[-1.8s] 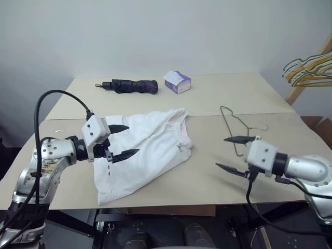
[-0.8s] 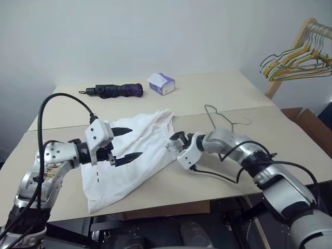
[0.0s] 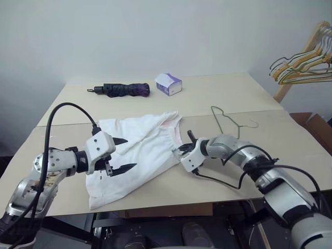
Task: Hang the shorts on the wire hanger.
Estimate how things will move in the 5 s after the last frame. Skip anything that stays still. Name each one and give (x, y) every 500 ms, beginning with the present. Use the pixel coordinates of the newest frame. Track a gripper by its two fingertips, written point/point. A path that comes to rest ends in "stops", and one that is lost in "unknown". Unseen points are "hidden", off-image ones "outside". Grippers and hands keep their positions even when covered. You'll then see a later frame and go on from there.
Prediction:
white shorts: (132, 153) (144, 151) (146, 151) (148, 149) (155, 147) (162, 150) (157, 53) (151, 75) (158, 136) (150, 161) (156, 161)
green wire hanger: (230, 128) (235, 130) (230, 128) (229, 128) (233, 128) (235, 129) (223, 123) (216, 119) (212, 123) (221, 125) (231, 127)
left gripper: (128, 141)/(137, 164) (131, 159)/(136, 183) (124, 177)/(128, 199) (121, 184)/(122, 190) (113, 170)/(113, 172) (115, 152)/(116, 154) outside (106, 50)/(107, 52) (105, 169)/(105, 171) (112, 216)/(112, 219) (111, 155)/(113, 176)
right gripper: (177, 148)/(179, 155) (186, 143)/(187, 146) (187, 142)/(188, 145) (188, 143)/(189, 146) (197, 153)/(198, 155) (202, 154)/(202, 157) outside (199, 86)/(199, 89) (198, 145)/(198, 147) (202, 162)/(203, 164) (218, 152)/(214, 171)

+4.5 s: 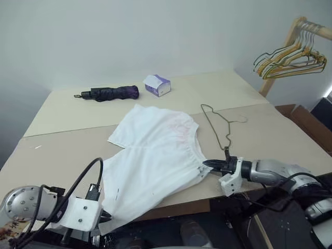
white shorts: (150, 161) (156, 161) (154, 163) (149, 165) (145, 167) (144, 168) (141, 169) (136, 172) (132, 174) stops
green wire hanger: (221, 125) (231, 127) (227, 125) (220, 124) (213, 122) (220, 121) (208, 107) (188, 95) (179, 97) (178, 97) (181, 116)
left gripper: (112, 216)/(112, 219) (111, 155)/(113, 176) (122, 139)/(125, 162) (137, 134)/(140, 155) (148, 131)/(151, 151) (150, 128)/(154, 148) (148, 112)/(154, 130) (148, 104)/(155, 120) (155, 119)/(159, 134) (153, 124)/(155, 131) (150, 127)/(151, 131)
right gripper: (202, 162)/(203, 164) (218, 152)/(214, 171) (222, 144)/(218, 162) (222, 136)/(220, 149) (222, 133)/(220, 139) (232, 134)/(232, 137) (236, 113)/(235, 116) (232, 91)/(230, 94) (225, 87)/(224, 91) (224, 87)/(222, 91) (220, 91)/(219, 98)

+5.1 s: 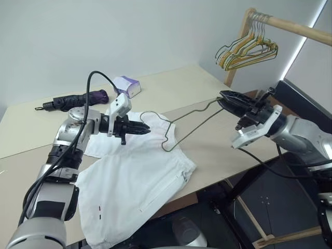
white shorts: (131, 174) (132, 174) (132, 174) (132, 174) (132, 174) (131, 174) (131, 174) (131, 174) (133, 173) (137, 171) (141, 169)
green wire hanger: (183, 122) (203, 132) (187, 143) (182, 133) (180, 113) (179, 104) (178, 102) (177, 100) (175, 112) (177, 120) (179, 125)
left gripper: (150, 128)/(151, 131) (149, 131)/(150, 134) (150, 135)/(151, 139) (150, 136)/(150, 140) (145, 118)/(149, 124) (148, 127)/(153, 133) (152, 139)/(154, 142) (153, 138)/(154, 140) (145, 133)/(146, 135) (144, 134)/(145, 137) (146, 137)/(146, 140)
right gripper: (219, 92)/(217, 101) (219, 92)/(211, 113) (216, 130)/(216, 134) (215, 127)/(216, 130) (219, 103)/(218, 107) (219, 92)/(218, 96) (218, 90)/(217, 94) (215, 94)/(212, 100) (216, 101)/(209, 125) (213, 114)/(208, 135) (208, 128)/(207, 140)

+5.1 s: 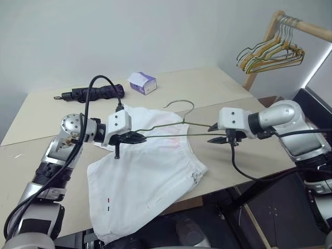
white shorts: (142, 169) (142, 169) (146, 167) (150, 165) (153, 164) (156, 163) (158, 162) (153, 163) (146, 166) (141, 169) (138, 171)
green wire hanger: (180, 127) (179, 131) (203, 139) (233, 145) (227, 142) (221, 138) (214, 135) (192, 128) (173, 132) (167, 139) (169, 133)
left gripper: (146, 138)/(147, 141) (146, 139)/(147, 143) (144, 135)/(146, 149) (140, 131)/(145, 155) (139, 132)/(144, 155) (137, 132)/(142, 156) (137, 129)/(142, 153) (138, 111)/(142, 137) (143, 106)/(144, 132) (146, 127)/(144, 145) (145, 135)/(146, 138)
right gripper: (208, 131)/(207, 141) (209, 138)/(208, 142) (221, 159)/(220, 161) (234, 179)/(233, 181) (230, 174)/(229, 176) (226, 169)/(225, 171) (222, 162)/(222, 164) (216, 147)/(215, 149) (208, 143)/(207, 145) (203, 149)/(202, 151) (206, 149)/(204, 153)

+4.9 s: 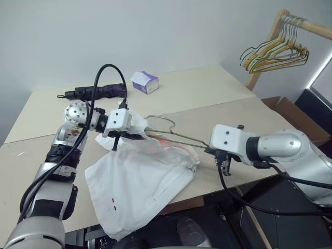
white shorts: (138, 171) (138, 171) (138, 171) (138, 171) (146, 175) (151, 177) (156, 178) stops
green wire hanger: (169, 135) (171, 128) (174, 121) (174, 121) (163, 138) (160, 146) (161, 151) (161, 147) stops
left gripper: (145, 135)/(146, 139) (145, 134)/(146, 137) (145, 133)/(146, 135) (144, 134)/(146, 136) (136, 146)/(136, 149) (133, 152)/(134, 154) (133, 155)/(134, 157) (134, 152)/(134, 154) stops
right gripper: (205, 148)/(204, 151) (211, 154)/(203, 162) (216, 159)/(202, 173) (190, 163)/(184, 166) (198, 159)/(196, 161) (204, 158)/(201, 160) (207, 159)/(205, 161) stops

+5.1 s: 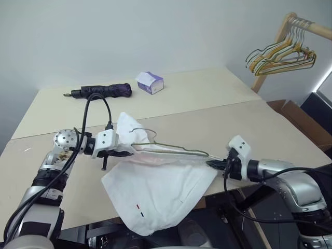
white shorts: (156, 178) (156, 177) (156, 178) (159, 172) (167, 169) (168, 169) (168, 170) (171, 174) (186, 171) (234, 145) (280, 128)
green wire hanger: (159, 147) (156, 147) (155, 155) (155, 145) (162, 137) (165, 138) (168, 136) (181, 136) (215, 134) (275, 115) (325, 87)
left gripper: (133, 151)/(134, 154) (131, 152)/(131, 155) (128, 156)/(128, 158) (130, 149)/(130, 151) (136, 142)/(137, 145) (138, 142)/(139, 145) (141, 142)/(142, 145) (145, 119)/(151, 137) (147, 91)/(160, 111) (165, 57)/(185, 75) (175, 57)/(196, 76)
right gripper: (208, 161)/(206, 162) (208, 164)/(206, 165) (206, 164)/(204, 165) (202, 149)/(196, 158) (198, 139)/(192, 157) (197, 143)/(193, 154) (198, 149)/(195, 154) (202, 160)/(200, 163) (222, 166)/(220, 169) (267, 139)/(266, 142) (303, 110)/(301, 113)

